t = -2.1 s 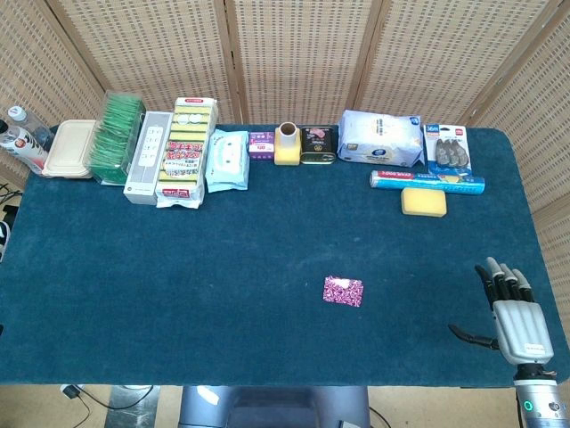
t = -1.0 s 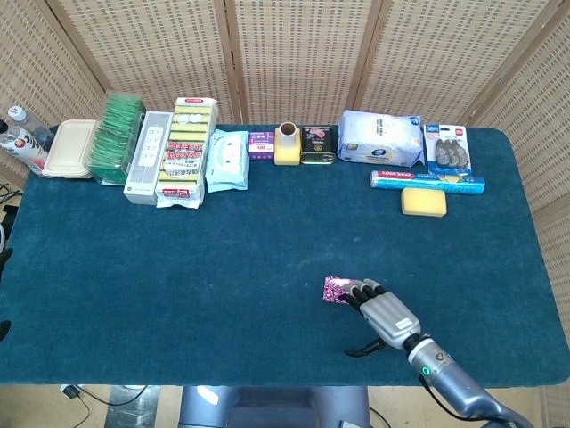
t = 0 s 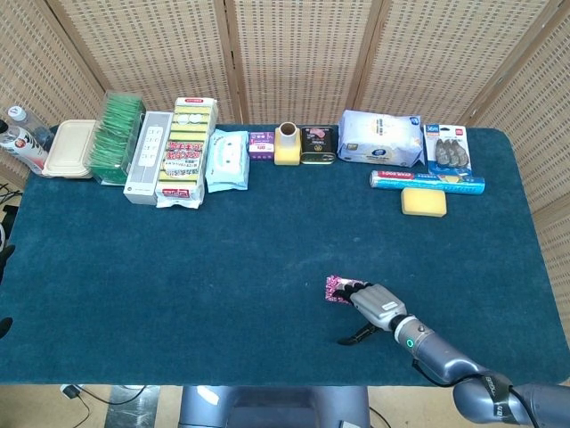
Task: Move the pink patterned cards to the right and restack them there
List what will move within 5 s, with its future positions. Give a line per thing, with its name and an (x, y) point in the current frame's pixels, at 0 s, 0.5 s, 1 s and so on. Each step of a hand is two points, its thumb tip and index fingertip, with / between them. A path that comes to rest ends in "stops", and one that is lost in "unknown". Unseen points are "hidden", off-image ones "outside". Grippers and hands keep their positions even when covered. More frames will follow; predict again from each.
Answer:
pink patterned card: (345, 291) (348, 278) (340, 265) (334, 259) stops
pink patterned card: (345, 291) (345, 290) (345, 290) (345, 290) (345, 290) (345, 290) (351, 289) (375, 276) (398, 259) stops
right robot hand: (338, 342)/(332, 294) (338, 327)/(335, 282) (326, 309)/(326, 265) (310, 292)/(314, 251) (315, 318)/(314, 272) (328, 346)/(323, 299) (342, 335)/(340, 290) (361, 322)/(363, 278) (379, 299)/(386, 258) (354, 299)/(359, 257) (338, 305)/(339, 263)

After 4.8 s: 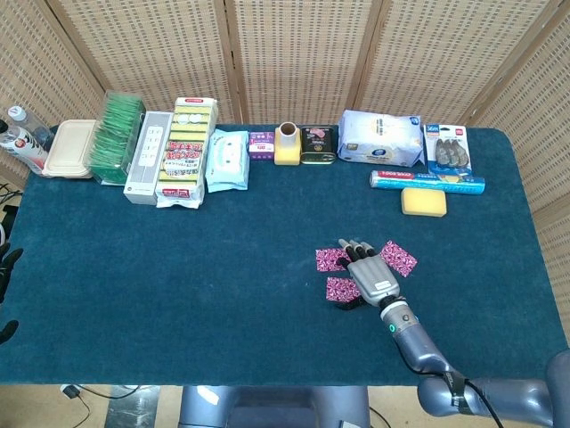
pink patterned card: (345, 291) (345, 291) (345, 291) (345, 291) (345, 291) (345, 292) (350, 288) (378, 267) (396, 256) stops
right robot hand: (336, 305)/(337, 262) (342, 306)/(343, 264) (349, 305)/(347, 267) (351, 309)/(346, 270) (353, 306)/(347, 275) (355, 306)/(348, 278) (360, 302)/(355, 274) (386, 283)/(387, 253) (400, 273)/(408, 243) (401, 276)/(411, 247) (399, 276)/(409, 248)

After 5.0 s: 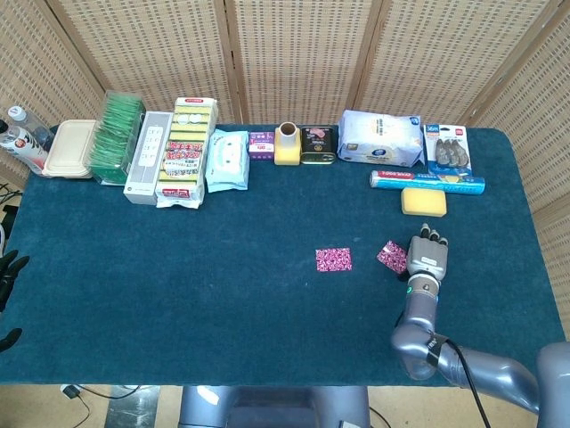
pink patterned card: (334, 259) (334, 259) (334, 259) (334, 259) (334, 259) (334, 259) (334, 259) (334, 259) (335, 261) (341, 257) (381, 250)
right robot hand: (399, 276)/(409, 248) (397, 275)/(407, 248) (392, 276)/(400, 247) (361, 280)/(361, 245) (340, 279)/(333, 243) (334, 277)/(327, 243) (334, 275)/(328, 244) (335, 275)/(329, 245) (337, 275)/(332, 246) (342, 270)/(339, 241) (379, 262)/(383, 236)

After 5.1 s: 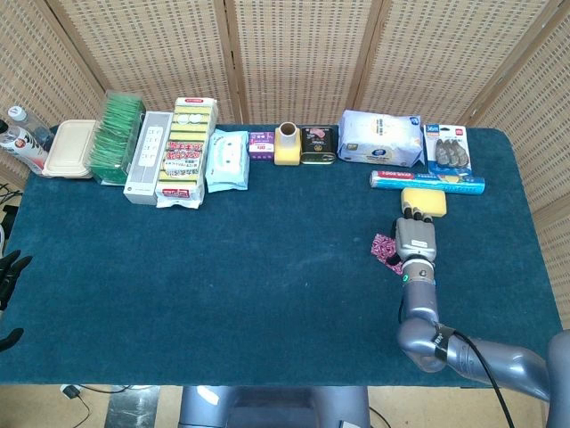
right robot hand: (387, 260)/(394, 235) (394, 267)/(401, 241) (392, 268)/(399, 242) (394, 270)/(401, 244) (394, 271)/(402, 246) (395, 273)/(403, 247) (393, 272)/(400, 245) (391, 272)/(398, 243) (385, 269)/(389, 225) (402, 277)/(401, 218) (436, 294)/(436, 237)
left robot hand: (23, 329)/(32, 257) (22, 331)/(30, 259) (23, 330)/(32, 258) (23, 329)/(31, 258) (22, 330)/(30, 258) (21, 330)/(28, 258) (21, 330)/(28, 258) (21, 330)/(28, 258) (21, 331)/(28, 259) (19, 339)/(27, 270) (18, 349)/(25, 282)

